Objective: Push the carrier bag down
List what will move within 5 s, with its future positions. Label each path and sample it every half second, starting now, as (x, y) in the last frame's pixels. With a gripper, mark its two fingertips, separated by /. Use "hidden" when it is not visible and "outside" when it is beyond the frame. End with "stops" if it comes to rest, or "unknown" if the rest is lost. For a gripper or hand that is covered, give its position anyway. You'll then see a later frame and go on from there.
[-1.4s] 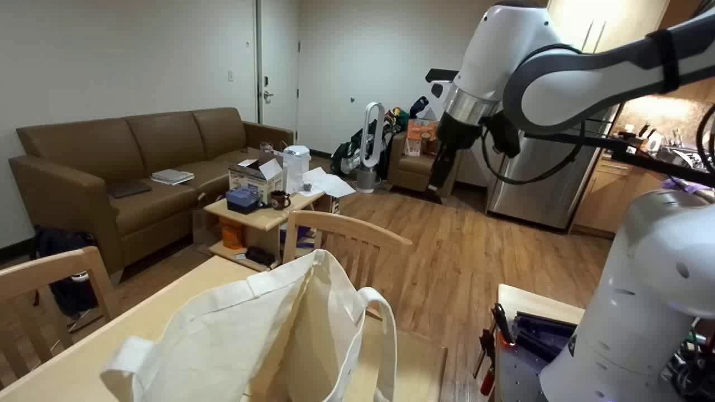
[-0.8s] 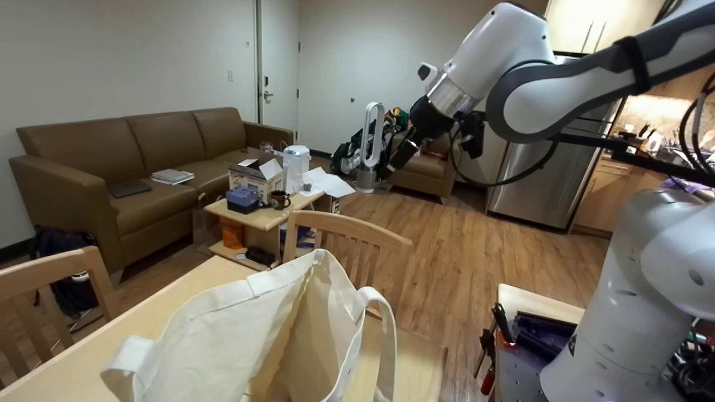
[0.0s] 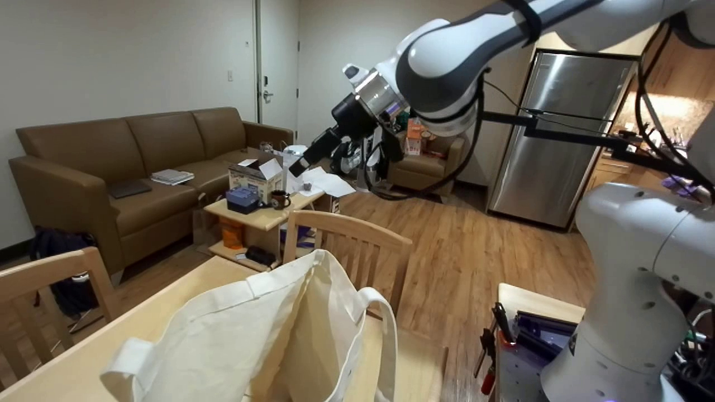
cream canvas carrier bag: (268, 343) (268, 343) (268, 343) (268, 343) (268, 343) (278, 345) (291, 348) (304, 350) (357, 369) (386, 381) (382, 380)
gripper: (305, 165)/(294, 174) (303, 171)/(296, 181) (288, 179)/(297, 185) (311, 168)/(320, 175) (324, 142)/(327, 151) (314, 143)/(314, 154) (290, 225)/(296, 249) (293, 279)/(304, 309) (316, 350)/(336, 393) (307, 363)/outside (297, 365)/outside

